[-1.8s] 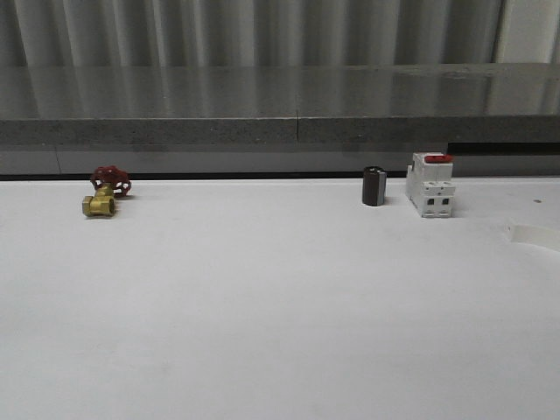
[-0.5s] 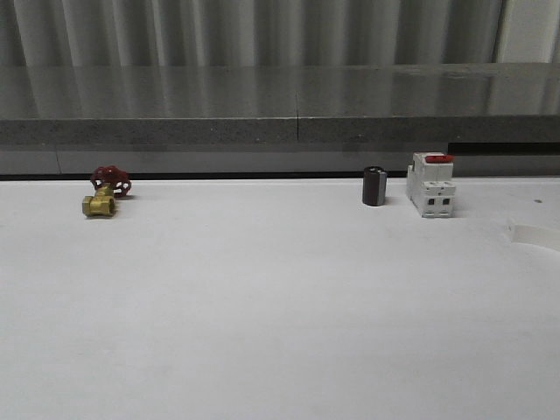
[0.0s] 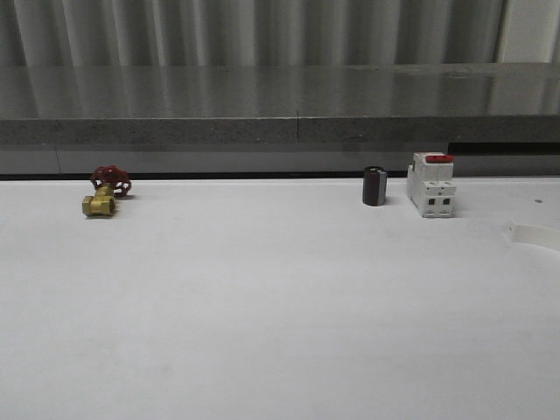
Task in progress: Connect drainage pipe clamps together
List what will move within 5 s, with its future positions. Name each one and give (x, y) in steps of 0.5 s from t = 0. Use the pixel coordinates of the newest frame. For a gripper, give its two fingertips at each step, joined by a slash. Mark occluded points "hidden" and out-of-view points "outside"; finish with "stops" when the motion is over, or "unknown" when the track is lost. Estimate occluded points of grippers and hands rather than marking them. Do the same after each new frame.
white half-ring pipe clamp: hidden hidden hidden hidden hidden hidden (110, 181) (171, 220) (211, 264) (212, 277) (213, 278)
robot's left gripper: outside outside outside outside outside outside outside/(1, 177) (156, 226)/(172, 224) (173, 282)/(189, 280) (151, 276)/(217, 270) (78, 137)/(149, 137)

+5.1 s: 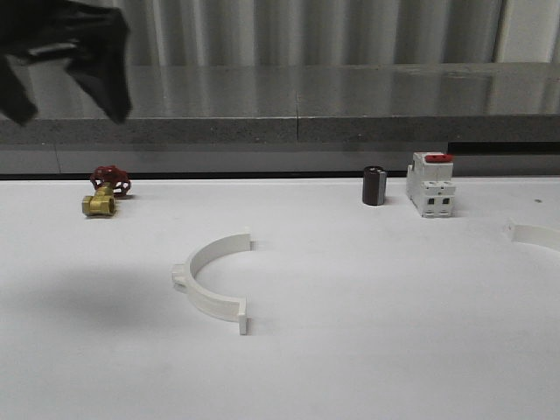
robot's left gripper: (24, 111)/(100, 111) outside outside outside stops

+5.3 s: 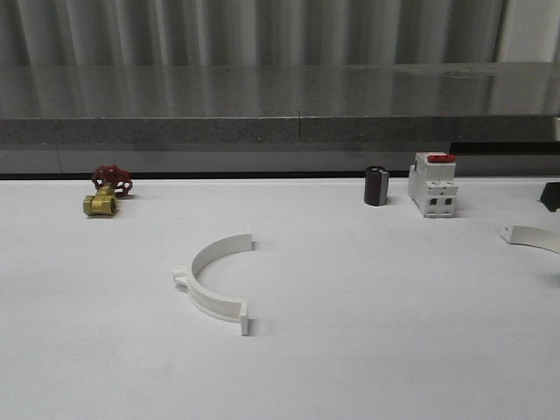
white half-ring pipe clamp: (553, 259) (502, 236) (386, 221) (316, 250) (293, 277) (291, 270) (287, 272) (283, 275) stops
robot's right gripper: outside (541, 242)/outside (411, 224)/(434, 228) (331, 249)/(352, 252) (312, 269)/(333, 271) (309, 266)/(329, 268) (309, 273)/(329, 275) (302, 272)/(323, 274) (290, 268)/(332, 274) (334, 109)/(379, 108) outside

